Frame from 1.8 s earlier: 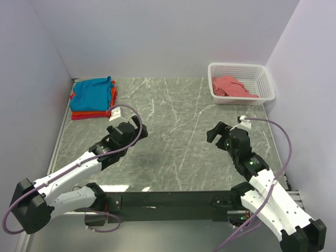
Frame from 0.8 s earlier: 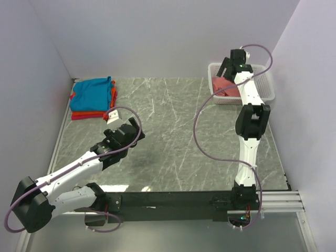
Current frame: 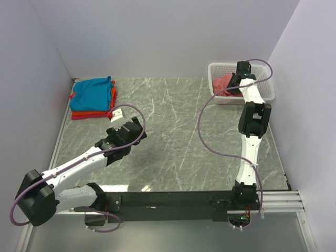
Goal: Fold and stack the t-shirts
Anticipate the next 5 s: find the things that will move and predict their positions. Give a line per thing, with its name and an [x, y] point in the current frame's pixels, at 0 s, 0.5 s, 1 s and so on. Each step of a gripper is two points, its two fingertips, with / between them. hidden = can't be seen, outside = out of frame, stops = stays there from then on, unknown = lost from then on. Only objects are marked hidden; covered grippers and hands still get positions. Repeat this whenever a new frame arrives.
salmon red t-shirt: [231, 87] [234, 77] [213, 100] [193, 123] [178, 139] [178, 139] [178, 139] [175, 139] [174, 129] [174, 108] [172, 94]
robot's left gripper: [125, 136]/[142, 129] [128, 134]/[144, 127] [124, 133]/[140, 125] [120, 143]/[136, 135] [126, 161]/[142, 153] [131, 151]/[140, 146] [135, 151]/[135, 151] [131, 149]/[131, 149] [124, 107]/[124, 107] [95, 41]/[95, 41] [111, 30]/[111, 30]
robot's right gripper: [228, 91]/[228, 91] [238, 61]/[238, 61] [197, 48]/[198, 48] [206, 128]/[217, 130] [201, 143]/[213, 146] [190, 141]/[202, 142] [192, 141]/[197, 142] [203, 140]/[203, 140] [218, 110]/[218, 110] [247, 63]/[247, 63] [218, 52]/[218, 52]

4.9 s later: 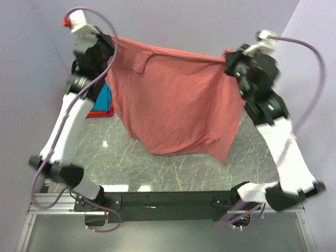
salmon red t-shirt: [175, 99] [160, 74] [156, 91] [160, 129] [158, 131] [158, 131] [159, 131] [159, 131] [161, 132] [163, 133] [163, 133]
robot's left gripper: [108, 35]/[108, 35] [98, 7]/[98, 7] [115, 116]/[115, 116] [110, 154]/[121, 140] [118, 143]/[132, 131] [115, 148]/[128, 137] [114, 150]/[127, 139] [113, 150]/[126, 138] [112, 152]/[125, 139] [109, 158]/[122, 145] [108, 168]/[121, 154]
robot's right gripper: [227, 53]/[227, 53] [219, 27]/[219, 27] [206, 120]/[206, 120] [200, 152]/[212, 156] [180, 149]/[193, 148] [183, 158]/[187, 157] [190, 159]/[191, 159] [200, 159]/[200, 159] [219, 161]/[219, 161] [217, 173]/[217, 173] [216, 173]/[216, 173]

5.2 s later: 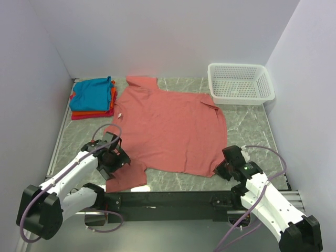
salmon red t-shirt: [163, 133] [163, 133] [163, 133] [164, 132] [166, 130] [166, 125] [165, 122] [164, 120] [164, 118] stops
robot's left gripper: [114, 177]/[128, 165] [118, 189]/[129, 182] [124, 186]/[124, 186] [126, 172]/[126, 172] [130, 156]/[130, 156] [131, 143]/[131, 143] [132, 133]/[132, 133] [133, 123]/[133, 123] [135, 117]/[135, 117] [135, 116]/[135, 116] [135, 114]/[138, 112]
robot's right gripper: [215, 172]/[215, 172] [215, 171]/[215, 171] [215, 170]/[215, 170] [215, 170]/[215, 170] [217, 162]/[217, 162] [218, 153]/[218, 153] [220, 144]/[220, 144] [220, 137]/[220, 137] [219, 134]/[219, 134] [221, 127]/[221, 127] [222, 131]/[222, 131]

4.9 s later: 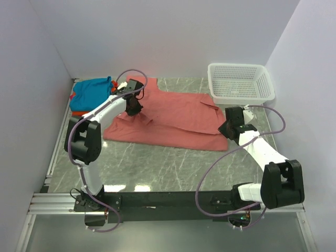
salmon red t-shirt: [164, 116] [164, 117] [164, 117] [164, 117] [164, 117] [160, 123] [159, 134] [159, 143] [159, 144] [164, 145] [165, 144]
robot's left gripper: [136, 114]/[137, 113] [129, 111]/[144, 103] [135, 122]/[149, 113] [137, 104]/[151, 96] [129, 122]/[143, 114] [125, 135]/[139, 126] [119, 162]/[133, 150] [121, 149]/[136, 138] [124, 144]/[139, 134] [124, 118]/[139, 108] [120, 103]/[133, 96]
robot's right gripper: [222, 130]/[222, 130] [215, 122]/[226, 131] [204, 131]/[216, 138] [207, 128]/[220, 136] [204, 134]/[217, 141] [202, 140]/[214, 147] [206, 156]/[218, 166] [194, 146]/[208, 150] [191, 150]/[206, 155] [203, 149]/[217, 156] [206, 139]/[221, 145]

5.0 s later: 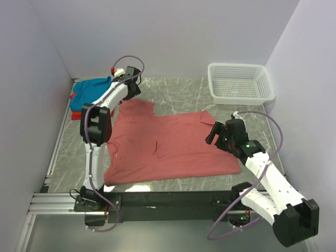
salmon red t-shirt: [165, 144] [165, 144] [165, 144] [164, 143] [164, 143] [164, 143] [164, 143] [165, 144] [167, 145] [169, 147] [171, 150]
robot's left gripper: [120, 102]/[133, 95] [120, 103]/[130, 99] [128, 98]/[128, 98] [128, 99]/[128, 99] [128, 102]/[128, 102] [128, 103]/[128, 103] [128, 103]/[128, 103] [126, 104]/[126, 104] [125, 108]/[125, 108] [123, 118]/[123, 118] [119, 128]/[119, 128]
robot's right gripper: [206, 139]/[221, 145] [209, 143]/[224, 150] [211, 143]/[226, 150] [208, 128]/[223, 133] [199, 116]/[210, 117] [201, 120]/[208, 120] [206, 120]/[206, 120] [213, 117]/[213, 117] [219, 122]/[219, 122] [224, 125]/[224, 125] [231, 127]/[231, 127]

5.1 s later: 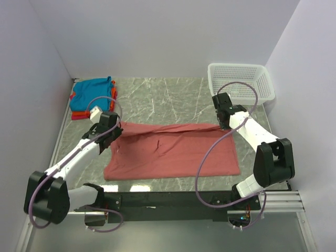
salmon red t-shirt: [172, 151] [172, 153] [172, 154] [172, 154] [172, 154] [171, 153] [164, 150] [168, 146] [170, 141] [165, 139] [165, 139]
robot's left gripper: [118, 130]/[118, 130] [114, 132]/[114, 132] [111, 139]/[111, 139] [109, 165]/[120, 150] [118, 150]/[131, 138] [123, 147]/[136, 135] [114, 142]/[126, 130] [127, 126]/[140, 116] [149, 98]/[161, 91] [163, 93]/[175, 86] [163, 93]/[175, 87]
robot's right gripper: [231, 127]/[231, 127] [229, 129]/[229, 129] [229, 130]/[229, 130] [222, 141]/[239, 142] [208, 130]/[225, 134] [209, 135]/[222, 143] [223, 130]/[236, 139] [191, 141]/[206, 143] [173, 171]/[187, 167] [154, 187]/[166, 176] [175, 191]/[185, 182]

